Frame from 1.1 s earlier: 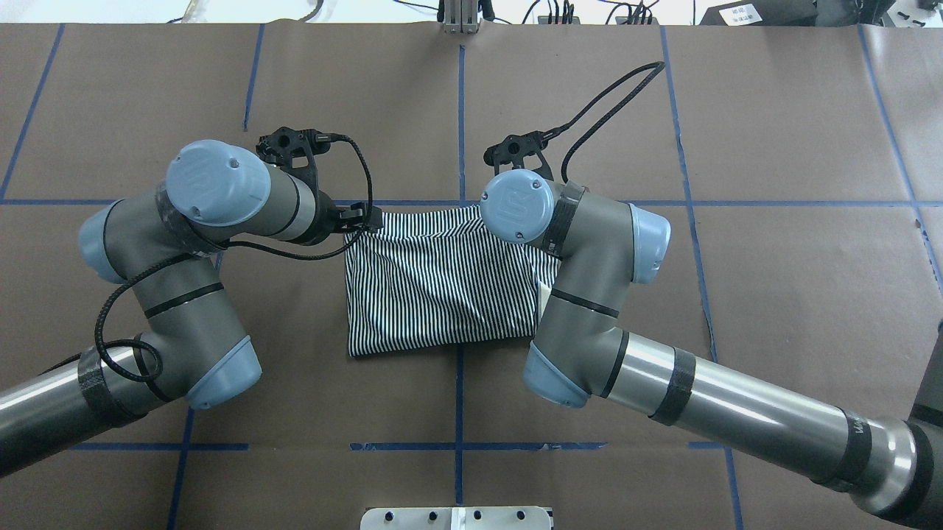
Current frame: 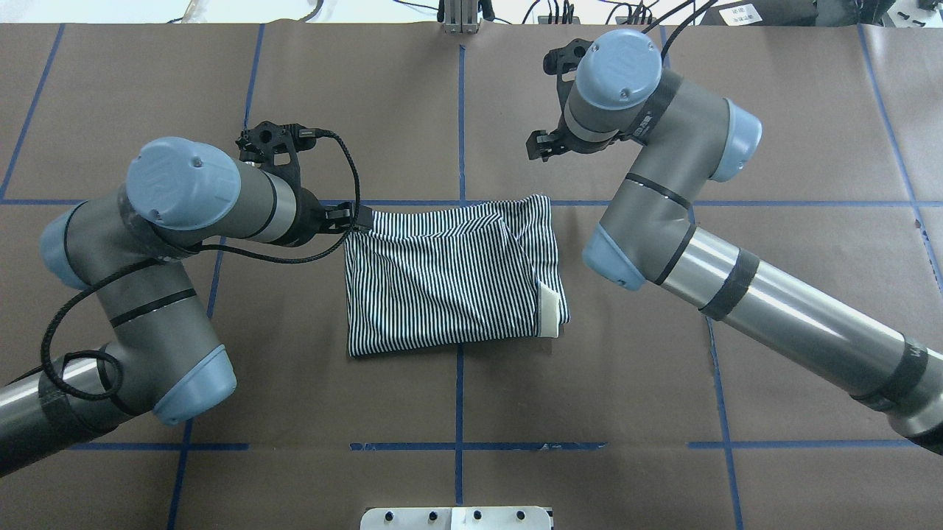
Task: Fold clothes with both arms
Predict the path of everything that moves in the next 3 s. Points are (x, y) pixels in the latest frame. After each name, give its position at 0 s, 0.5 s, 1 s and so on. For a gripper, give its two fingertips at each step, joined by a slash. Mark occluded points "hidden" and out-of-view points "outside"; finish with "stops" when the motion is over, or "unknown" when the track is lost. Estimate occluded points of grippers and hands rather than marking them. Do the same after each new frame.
robot's left gripper: (306, 231)/(362, 226) (224, 229)/(287, 236) (19, 178)/(88, 204) outside outside outside outside
robot's right gripper: (549, 157)/(601, 146) (650, 155)/(706, 140) (839, 174)/(896, 153) outside outside outside outside

